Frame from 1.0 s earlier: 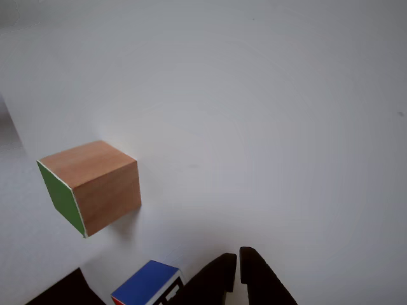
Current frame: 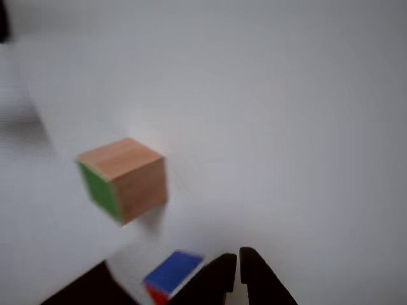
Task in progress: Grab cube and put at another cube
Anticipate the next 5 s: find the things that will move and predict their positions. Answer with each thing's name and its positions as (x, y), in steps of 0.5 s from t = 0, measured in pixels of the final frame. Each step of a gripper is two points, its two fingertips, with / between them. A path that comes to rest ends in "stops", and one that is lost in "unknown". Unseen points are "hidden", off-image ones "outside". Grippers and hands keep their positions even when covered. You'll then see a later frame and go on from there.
wooden cube with green face: (124, 179) (194, 163) (169, 150) (150, 194) (141, 253) (141, 291) (137, 270) (166, 260) (174, 257) (174, 257) (170, 256)
black two-finger gripper: (233, 254)/(244, 248) (200, 250)/(245, 246) (75, 257)/(245, 243) (37, 260)/(245, 243) (37, 261)/(245, 243) (37, 261)/(245, 243) (57, 261)/(245, 243) (95, 254)/(246, 243) (106, 252)/(247, 243) (106, 252)/(247, 243) (80, 255)/(246, 243)

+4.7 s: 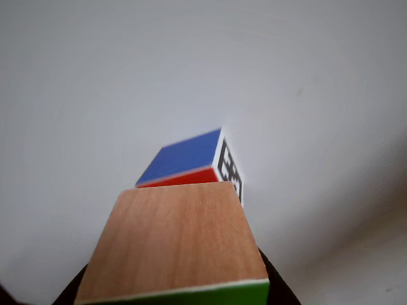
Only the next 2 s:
wooden cube with green face: (174, 257) (167, 254) (160, 260) (156, 281) (152, 301)
black two-finger gripper: (106, 252)/(247, 243) (58, 259)/(246, 243) (60, 262)/(245, 244) (137, 258)/(245, 246) (215, 255)/(244, 248)

